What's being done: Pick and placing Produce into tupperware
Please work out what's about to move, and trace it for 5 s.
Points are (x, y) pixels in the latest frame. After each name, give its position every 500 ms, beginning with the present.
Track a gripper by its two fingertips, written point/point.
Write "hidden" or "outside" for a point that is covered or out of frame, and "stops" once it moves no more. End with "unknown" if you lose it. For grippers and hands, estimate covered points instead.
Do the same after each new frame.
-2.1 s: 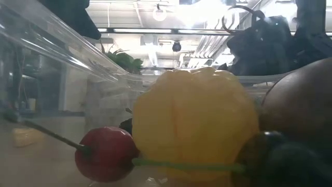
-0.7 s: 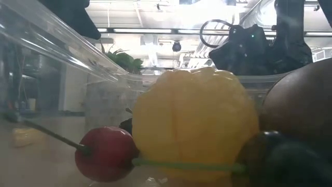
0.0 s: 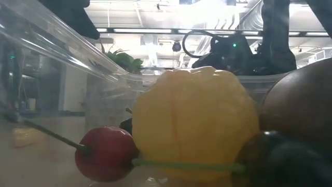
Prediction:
robot's left gripper: (98, 25)/(98, 25) (93, 22)/(93, 22) (85, 14)/(85, 13) (84, 15)/(84, 14) (83, 16)/(83, 16) (83, 16)/(83, 16) (82, 17)/(81, 16) (80, 20)/(80, 19) stops
robot's right gripper: (174, 116)/(166, 115) (175, 118)/(166, 117) (173, 122)/(165, 120) (170, 121)/(162, 120) (170, 122)/(162, 120) (170, 128)/(161, 126) (166, 128)/(158, 127) (163, 127)/(159, 127) (158, 115)/(156, 115) (156, 94)/(154, 95) (162, 44)/(159, 46)

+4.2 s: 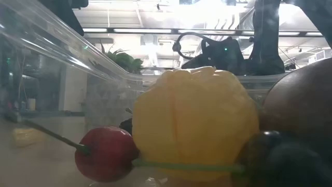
robot's left gripper: (80, 20)/(80, 19) (80, 20)/(80, 19) (79, 19)/(79, 19) (79, 19)/(79, 18) (79, 19)/(79, 18) (73, 16)/(73, 16) (70, 19)/(70, 18) stops
robot's right gripper: (157, 112)/(155, 113) (155, 72)/(153, 73) (174, 23)/(170, 26) outside/(204, 4) (202, 34)/(194, 39) (188, 28)/(180, 32) (199, 5)/(192, 10) outside (214, 11)/(209, 16) (220, 18)/(214, 24) (206, 52)/(200, 57)

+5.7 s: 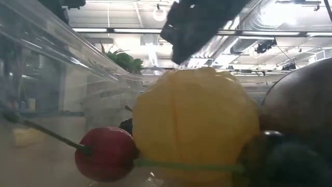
robot's left gripper: (66, 16)/(66, 15) outside outside outside outside outside (66, 14)/(33, 1) (57, 35)/(16, 25) (45, 50)/outside (48, 66)/outside (47, 93)/outside
robot's right gripper: (189, 43)/(177, 57) outside outside outside outside/(225, 2) (213, 35)/(215, 42) (208, 42)/(210, 47) (207, 41)/(209, 46) (207, 43)/(209, 47) stops

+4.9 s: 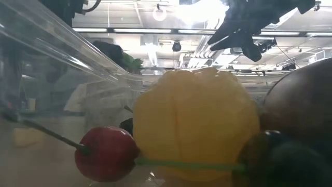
yellow baby corn: (29, 137) (29, 137) (29, 137) (29, 137) (29, 137) (29, 137) (28, 137) (27, 129) (35, 90) (56, 26) hidden
robot's left gripper: (47, 91)/outside (45, 99)/outside (43, 102)/outside (41, 102)/outside (42, 108)/outside (40, 115)/outside (19, 114)/(3, 114) (11, 112)/(1, 111) (20, 75)/(14, 74) (28, 30)/(21, 27) (93, 4)/(88, 1)
robot's right gripper: (207, 44)/(209, 48) (208, 45)/(210, 49) (208, 45)/(210, 50) (208, 45)/(210, 50) (209, 46)/(211, 50) (209, 47)/(211, 51) (209, 48)/(211, 52) (209, 48)/(211, 52) (209, 48)/(211, 52) (210, 48)/(212, 52) (216, 53)/(218, 57)

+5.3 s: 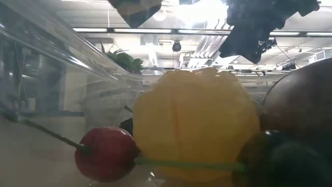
yellow baby corn: hidden hidden (218, 16) (219, 26) (220, 35) hidden hidden hidden hidden hidden hidden
robot's left gripper: outside outside outside (212, 6)/(213, 1) (210, 12)/outside (202, 13)/outside outside outside outside outside outside
robot's right gripper: (219, 51)/(219, 55) (221, 46)/(220, 50) (227, 43)/(226, 48) (230, 43)/(229, 47) (230, 43)/(229, 48) (231, 28)/(230, 33) outside outside outside outside outside

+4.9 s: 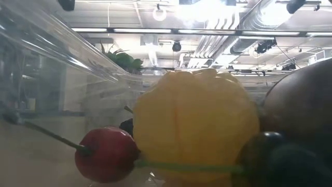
robot's left gripper: outside outside outside (78, 10)/(78, 10) (72, 21)/(72, 21) (73, 22)/(73, 22) stops
robot's right gripper: outside outside outside outside outside outside outside outside (281, 6)/(281, 6) (280, 21)/(280, 21) (280, 30)/(280, 30)

